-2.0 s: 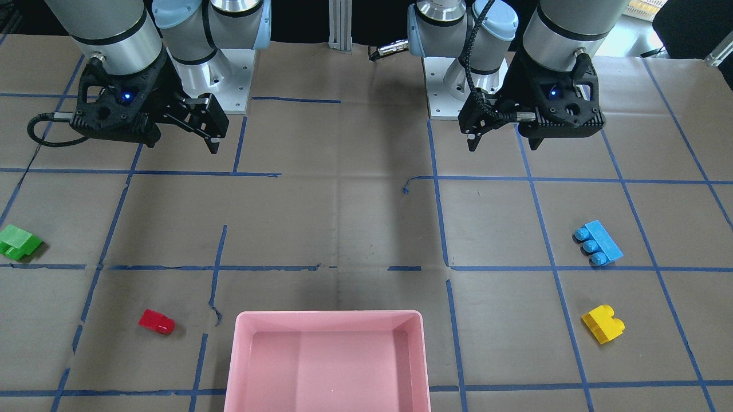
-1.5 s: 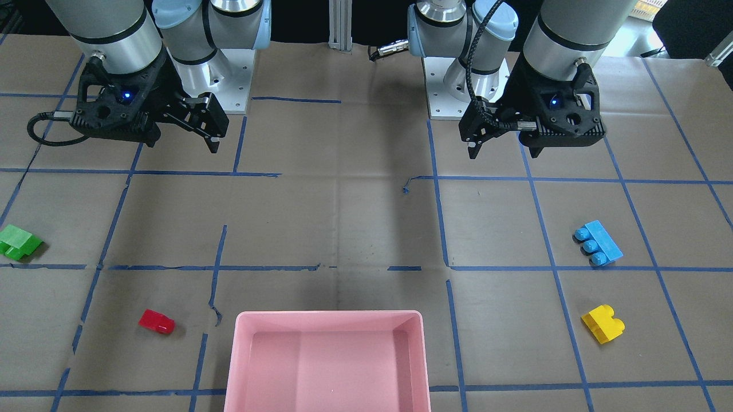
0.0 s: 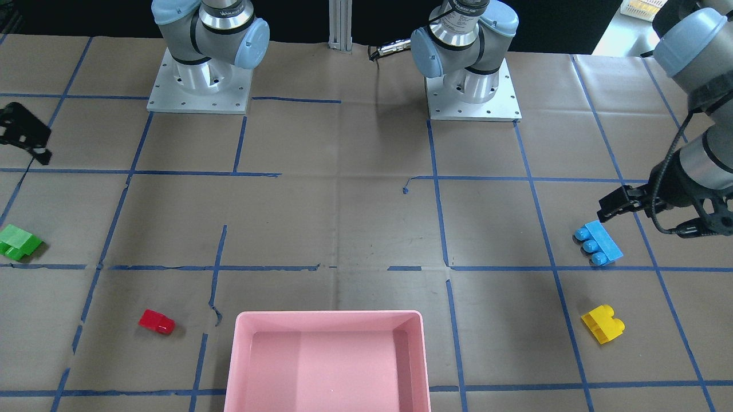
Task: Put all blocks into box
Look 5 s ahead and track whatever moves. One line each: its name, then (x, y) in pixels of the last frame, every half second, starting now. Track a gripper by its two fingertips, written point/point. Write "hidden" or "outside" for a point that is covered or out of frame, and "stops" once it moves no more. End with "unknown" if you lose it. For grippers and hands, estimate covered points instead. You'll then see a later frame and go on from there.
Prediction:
blue block: (598, 244) (598, 244) (598, 244) (598, 244) (601, 245) (609, 250) (602, 260) (532, 292) (452, 327) (380, 357) (346, 364)
green block: (18, 241) (18, 241) (18, 241) (18, 241) (18, 241) (17, 243) (7, 244) (14, 260) (24, 279) (45, 296) (128, 312)
robot's left gripper: (641, 212)/(598, 217) (644, 237)/(606, 241) (623, 242)/(588, 246) (613, 243)/(579, 247) (607, 245)/(579, 248) (597, 252)/(592, 252) (588, 263)/(584, 263) (554, 290)/(549, 289) (464, 334)/(458, 331) (385, 342)/(378, 338) (416, 351)/(374, 328)
robot's right gripper: (48, 164)/outside outside outside (8, 258)/outside (27, 257)/outside (29, 254)/outside (15, 255)/outside outside outside (85, 301)/(38, 297) (152, 313)/(107, 310)

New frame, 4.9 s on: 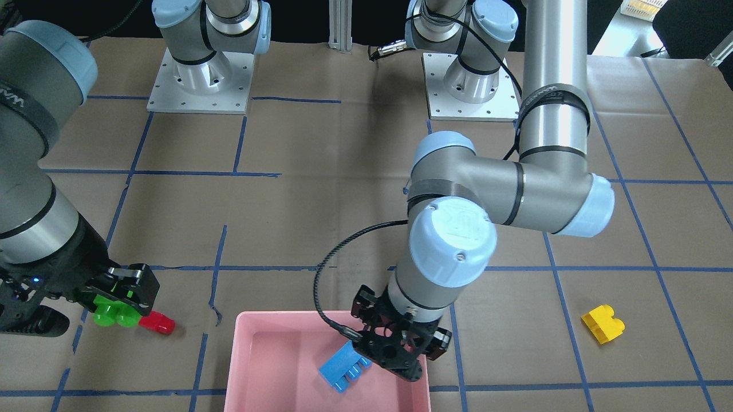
green block: (117, 308) (195, 340) (274, 372) (294, 395) (283, 409) stops
yellow block: (602, 324) (602, 324) (602, 324) (603, 323) (605, 322) (607, 320) (607, 322) (569, 330) (485, 349) (402, 371) (402, 374)
robot's left gripper: (404, 350)/(369, 330) (535, 336)/(483, 320) (616, 312)/(570, 304) (625, 314)/(584, 316) (633, 320)/(595, 325) (627, 322)/(594, 326) (621, 323)/(595, 326) (590, 337)/(561, 335) (495, 354)/(460, 346) (416, 374)/(381, 369) (420, 344)/(366, 336)
robot's right gripper: (147, 310)/(102, 307) (221, 339)/(177, 337) (312, 371)/(271, 370) (333, 384)/(280, 383) (282, 353)/(223, 348) (167, 315)/(107, 308) (161, 322)/(108, 312) (164, 332)/(119, 315) (164, 335)/(124, 317) (170, 341)/(132, 323) (177, 335)/(140, 319)

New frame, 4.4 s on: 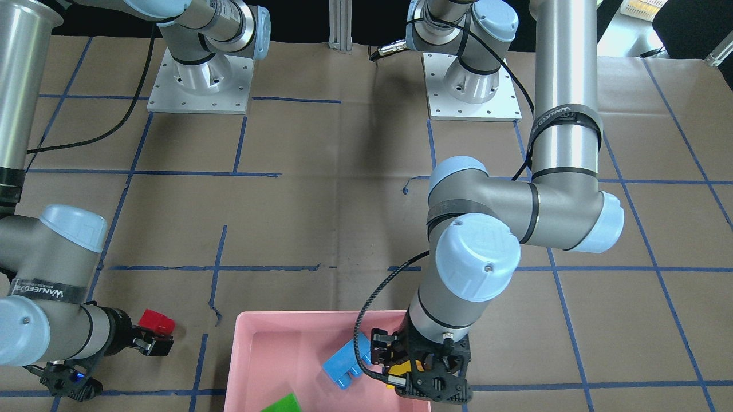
red block: (157, 322) (155, 323) (152, 325) (150, 326) (190, 338) (232, 351) (268, 361) (283, 358) (295, 356) stops
robot's left gripper: (425, 373)/(390, 368) (414, 352)/(363, 344) (461, 292)/(405, 287) (498, 222)/(443, 220) (513, 187)/(455, 185) (517, 172)/(459, 170) stops
robot's right gripper: (169, 340)/(130, 323) (176, 336)/(138, 320) (178, 332)/(149, 320) (169, 337)/(143, 326) (147, 351)/(117, 339) (199, 360)/(163, 351) (296, 367)/(262, 363) (318, 383)/(272, 379) (308, 366)/(255, 360) (270, 311)/(212, 302) (245, 244)/(184, 241)

